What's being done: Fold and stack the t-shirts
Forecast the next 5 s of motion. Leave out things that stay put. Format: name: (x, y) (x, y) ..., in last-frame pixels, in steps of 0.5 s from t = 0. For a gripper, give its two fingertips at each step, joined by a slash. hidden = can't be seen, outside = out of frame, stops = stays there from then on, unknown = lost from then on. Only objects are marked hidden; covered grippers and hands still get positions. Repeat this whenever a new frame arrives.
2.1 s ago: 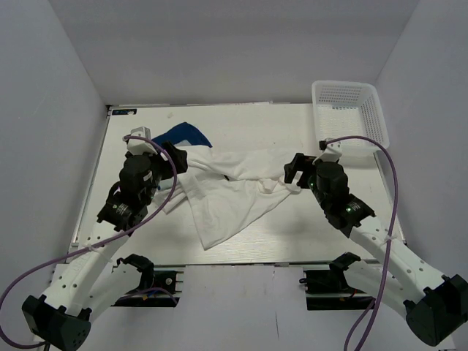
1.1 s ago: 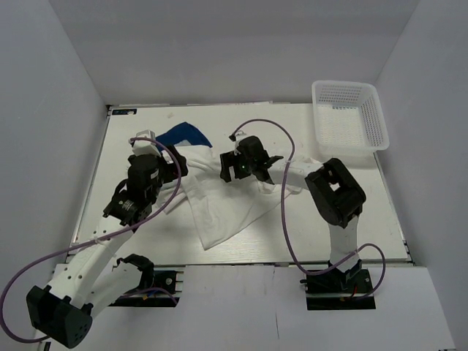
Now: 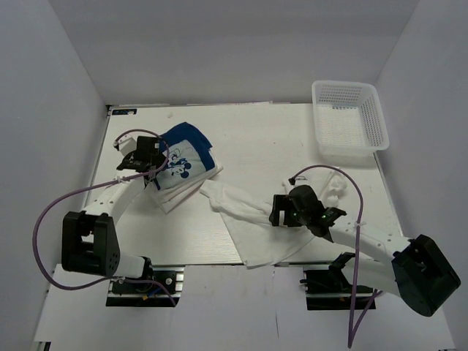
stack of folded blue and white t-shirts: (184, 167) (180, 154) (172, 129) (162, 118) (150, 120) (143, 121) stops
robot's left gripper: (141, 179)/(158, 162) (146, 178)/(161, 162) (138, 129)/(155, 122) (127, 115)/(145, 113) (107, 121)/(127, 117) (92, 114)/(114, 108) (145, 88)/(163, 83) (194, 173)/(213, 169) (199, 188)/(210, 186) (203, 184)/(203, 184) (202, 169)/(202, 169)
robot's right gripper: (270, 218)/(291, 217) (267, 214)/(288, 212) (268, 211)/(289, 209) (269, 210)/(291, 207) (268, 208)/(290, 205) (264, 200)/(285, 196) (277, 187)/(300, 190) (301, 188)/(323, 196) (317, 187)/(339, 197) (326, 185)/(348, 195) (330, 179)/(330, 179)

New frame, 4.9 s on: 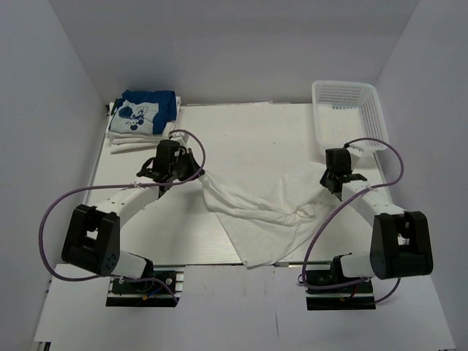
white t-shirt with robot arm print: (271, 209) (263, 196) (265, 157) (246, 211) (245, 222) (245, 222) (245, 222) (245, 222) (248, 221) (266, 187) (280, 176)
robot's left gripper: (203, 171)/(203, 171) (194, 146)/(194, 146) (126, 120)/(126, 120) (151, 135)/(151, 135) (168, 172)/(168, 172) (167, 175)/(167, 175) (166, 174)/(166, 174) (164, 174)/(164, 174) (163, 169)/(163, 169) (144, 140)/(144, 140) (81, 149)/(81, 149)
robot's right gripper: (330, 181)/(331, 182) (339, 149)/(339, 149) (389, 118)/(389, 118) (332, 163)/(336, 164) (295, 185)/(316, 188) (287, 196)/(308, 198) (306, 196)/(328, 198) (319, 190)/(319, 190) (332, 191)/(332, 191) (370, 141)/(370, 141) outside

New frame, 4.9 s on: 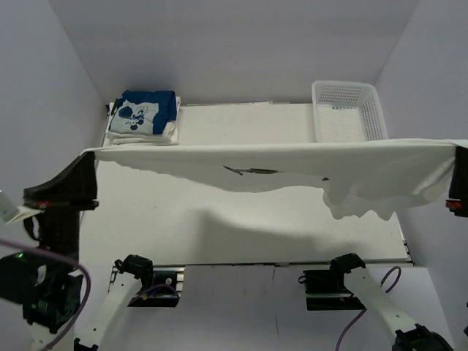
white t-shirt with robot arm print: (285, 170) (255, 208) (252, 226) (252, 227) (251, 226) (251, 225) (255, 215) (257, 212) (257, 212) (257, 209) (256, 206)
robot's left gripper: (89, 146)/(89, 146) (130, 129)/(130, 129) (143, 176)/(163, 163) (165, 191)/(184, 179) (176, 198)/(194, 189) (172, 200)/(191, 190) (167, 202)/(187, 192) (164, 201)/(184, 191) (164, 197)/(184, 187) (163, 202)/(183, 192) (161, 190)/(182, 180)
robot's right gripper: (464, 139)/(464, 139) (356, 128)/(356, 128) (296, 176)/(318, 182) (292, 210)/(313, 215) (298, 206)/(299, 206) (296, 192)/(296, 192) (285, 131)/(285, 131) (272, 120)/(290, 129) (261, 151)/(280, 153) (248, 128)/(265, 131) (264, 134)/(284, 137)

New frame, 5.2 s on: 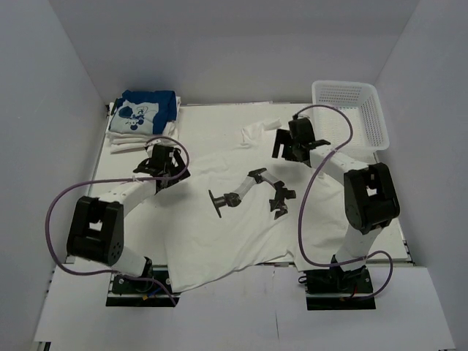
white t-shirt with robot arm print: (256, 205) (246, 196) (241, 192) stops
robot's left gripper: (164, 184)/(185, 174) (165, 168)/(184, 159) (167, 154)/(187, 146) (159, 172)/(178, 160) (157, 234)/(173, 214) (159, 255)/(179, 238) (157, 254)/(171, 237) (166, 241)/(166, 240) (163, 240)/(163, 240) (163, 239)/(163, 239) (162, 235)/(162, 235)
robot's right gripper: (275, 153)/(295, 157) (280, 172)/(301, 176) (281, 167)/(303, 170) (287, 182)/(308, 185) (289, 190)/(310, 194) (287, 193)/(308, 196) (288, 197)/(309, 200) (292, 208)/(314, 212) (281, 238)/(302, 238) (278, 228)/(302, 225) (272, 264)/(290, 253)

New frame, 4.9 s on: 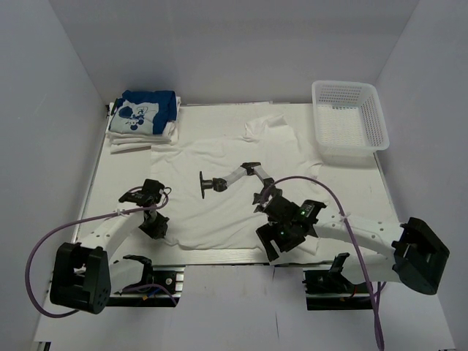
white t-shirt with robot arm print: (239, 192) (239, 192) (239, 186) (240, 175) (241, 170) stops
robot's left gripper: (162, 235)/(162, 235) (163, 235)/(163, 235) (164, 227)/(164, 227) (168, 196)/(168, 195) (157, 179)/(172, 162) (156, 192)/(174, 177) (160, 200)/(178, 186) (157, 199)/(175, 186) (159, 197)/(177, 184) (167, 192)/(184, 177) (136, 186)/(151, 168)
robot's right gripper: (269, 259)/(286, 249) (284, 256)/(287, 254) (284, 227)/(284, 227) (284, 190)/(284, 190) (277, 169)/(299, 165) (274, 190)/(295, 184) (287, 178)/(307, 172) (299, 156)/(319, 150) (278, 159)/(300, 153) (270, 193)/(290, 188) (273, 191)/(294, 187)

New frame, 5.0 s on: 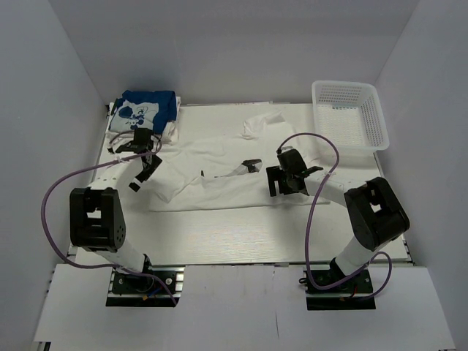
white t-shirt with robot arm print: (241, 169) (241, 169) (241, 169) (241, 168) (241, 168) (241, 168) (242, 168) (243, 168) (244, 177) (241, 197) (241, 197)
robot's left gripper: (137, 187)/(152, 169) (167, 186)/(185, 175) (166, 198)/(184, 189) (174, 188)/(174, 188) (165, 179)/(165, 179) (156, 170)/(158, 169) (146, 166)/(164, 152) (173, 187)/(190, 176) (171, 193)/(189, 181) (159, 207)/(177, 192) (150, 165)/(168, 150)
robot's right gripper: (273, 191)/(294, 187) (273, 191)/(294, 187) (273, 191)/(294, 188) (273, 190)/(294, 186) (272, 188)/(293, 185) (272, 188)/(293, 185) (280, 193)/(302, 190) (284, 184)/(306, 186) (288, 200)/(310, 206) (289, 203)/(312, 209) (280, 110)/(305, 115)

